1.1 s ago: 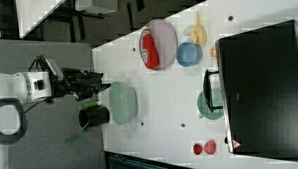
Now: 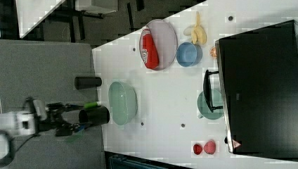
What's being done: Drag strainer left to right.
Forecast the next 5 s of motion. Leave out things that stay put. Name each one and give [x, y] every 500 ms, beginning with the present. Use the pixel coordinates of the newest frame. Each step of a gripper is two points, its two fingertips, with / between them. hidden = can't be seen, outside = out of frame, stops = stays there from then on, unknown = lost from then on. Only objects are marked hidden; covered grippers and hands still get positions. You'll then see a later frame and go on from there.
green oval strainer: [123, 103] [123, 103] [123, 103] [124, 103] [127, 102] [131, 101] [138, 98] [147, 96] [157, 95] [174, 95] [179, 95]
black robot gripper: [84, 107]/[92, 124] [99, 105]/[104, 121] [113, 102]/[116, 118] [124, 97]/[127, 115] [129, 94]/[132, 113] [134, 92]/[137, 111] [144, 88]/[146, 109] [154, 86]/[156, 107] [164, 84]/[166, 106] [184, 84]/[184, 107] [182, 88]/[184, 110]

